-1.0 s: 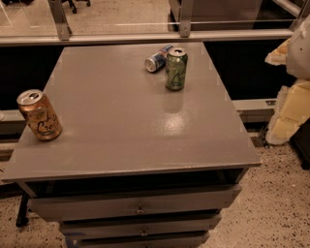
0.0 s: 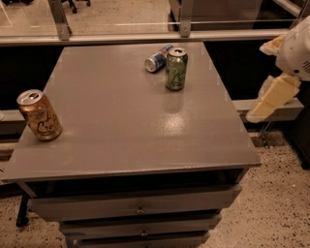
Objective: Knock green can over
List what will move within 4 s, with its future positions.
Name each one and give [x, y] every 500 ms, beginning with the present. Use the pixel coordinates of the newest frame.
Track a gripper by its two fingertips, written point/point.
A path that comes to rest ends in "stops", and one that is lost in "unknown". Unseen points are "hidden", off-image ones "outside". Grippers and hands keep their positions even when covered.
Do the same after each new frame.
green can: [176, 69] [176, 69] [176, 69] [176, 69] [176, 69] [163, 74] [152, 80] [143, 86] [134, 92]
robot gripper: [248, 118]/[261, 48] [222, 108]/[240, 54] [197, 97]/[220, 59] [178, 95]/[198, 64] [162, 91]/[178, 63] [158, 88]/[172, 56] [158, 89]/[170, 54] [161, 91]/[171, 54] [163, 93]/[171, 53]

